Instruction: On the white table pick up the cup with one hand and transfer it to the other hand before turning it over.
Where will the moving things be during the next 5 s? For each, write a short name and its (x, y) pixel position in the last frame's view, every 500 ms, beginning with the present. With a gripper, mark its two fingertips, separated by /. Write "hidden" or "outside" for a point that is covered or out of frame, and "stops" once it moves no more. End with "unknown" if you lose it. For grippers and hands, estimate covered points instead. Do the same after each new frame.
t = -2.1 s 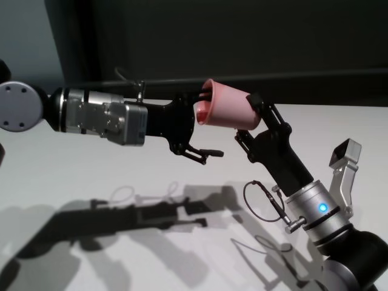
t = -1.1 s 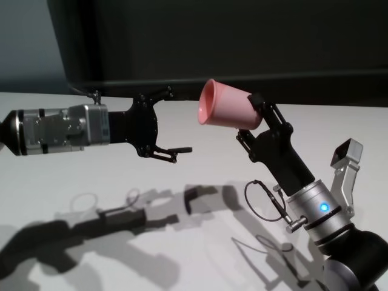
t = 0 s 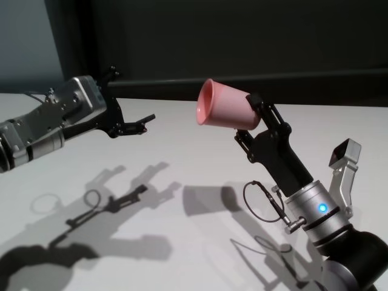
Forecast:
pink plastic cup: (228, 107) (229, 106) (230, 106) (229, 106) (228, 107) (228, 107) (230, 106) (230, 106) (230, 106) (228, 107) (247, 105)
robot's left gripper: (135, 73)/(155, 115) (124, 75)/(151, 112) (113, 84)/(144, 117) (108, 92)/(141, 121) (109, 102)/(143, 131) (114, 115)/(147, 143) (122, 124)/(153, 152) (126, 126)/(157, 155) stops
robot's right gripper: (249, 96)/(234, 117) (249, 96)/(234, 117) (249, 96)/(234, 117) (249, 96)/(234, 117) (249, 96)/(234, 117) (249, 96)/(234, 117) (249, 96)/(234, 117) (249, 96)/(234, 117) (249, 96)/(234, 117) (251, 97)/(236, 117) (262, 97)/(249, 117)

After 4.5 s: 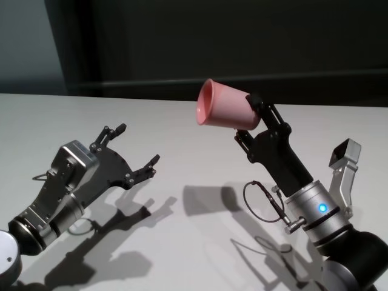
pink plastic cup: (228, 107) (247, 105) (266, 104) (280, 104) (275, 108) (271, 113) (270, 116) (268, 126) (264, 139) (255, 149) (245, 159)
robot's right gripper: (251, 97)/(236, 117) (262, 97)/(249, 117) (282, 94)/(275, 114) (292, 92)/(295, 112) (288, 93)/(299, 110) (277, 96)/(294, 110) (273, 101)/(293, 112) (270, 112)/(292, 119) (259, 126)/(283, 128) (246, 138)/(271, 137) (236, 149)/(261, 145)

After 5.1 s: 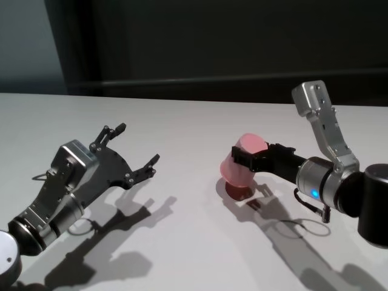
pink plastic cup: (243, 161) (240, 170) (236, 179) (237, 181) stops
robot's right gripper: (234, 151)/(259, 147) (226, 162)/(250, 155) (225, 170)/(248, 162) (225, 173)/(249, 166) (224, 175)/(251, 167) (222, 177)/(253, 167) (222, 176)/(253, 165) (222, 166)/(254, 156) (230, 143)/(263, 134) (253, 123)/(287, 117) (276, 126)/(310, 120)

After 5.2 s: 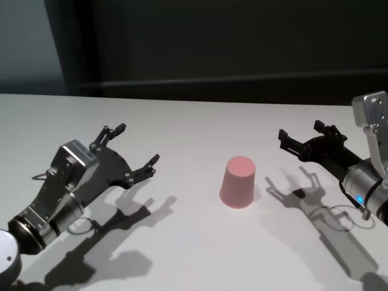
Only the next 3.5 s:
robot's right gripper: (280, 132)/(314, 125) (279, 149)/(311, 142) (272, 162)/(303, 156) stops

